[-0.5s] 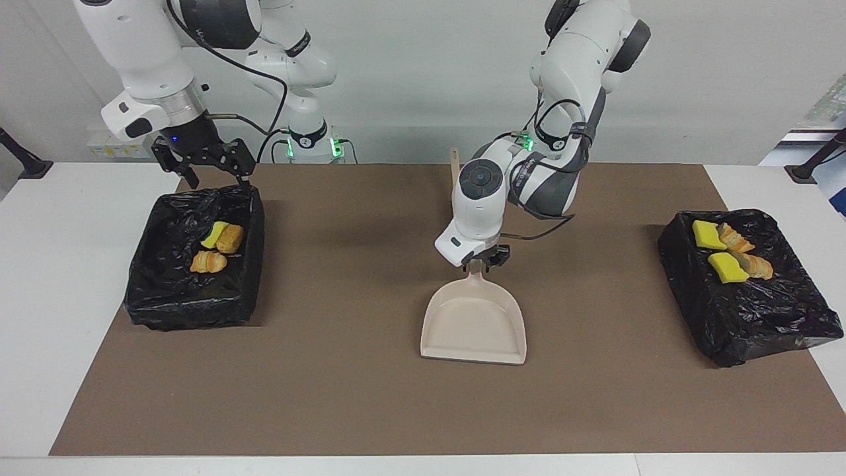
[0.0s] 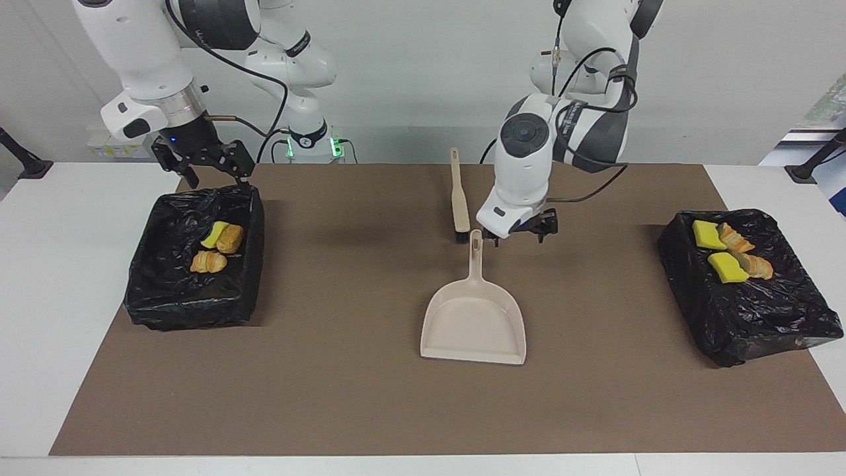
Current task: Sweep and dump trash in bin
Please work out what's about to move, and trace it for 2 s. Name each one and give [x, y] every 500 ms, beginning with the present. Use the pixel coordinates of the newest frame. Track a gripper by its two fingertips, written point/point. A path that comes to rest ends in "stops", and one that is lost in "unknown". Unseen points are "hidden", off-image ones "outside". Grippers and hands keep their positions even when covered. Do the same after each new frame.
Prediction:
robot's left gripper: [497, 245]/[537, 241] [573, 204]/[615, 201] [630, 177]/[676, 178] [660, 146]/[709, 148] [665, 145]/[715, 146]

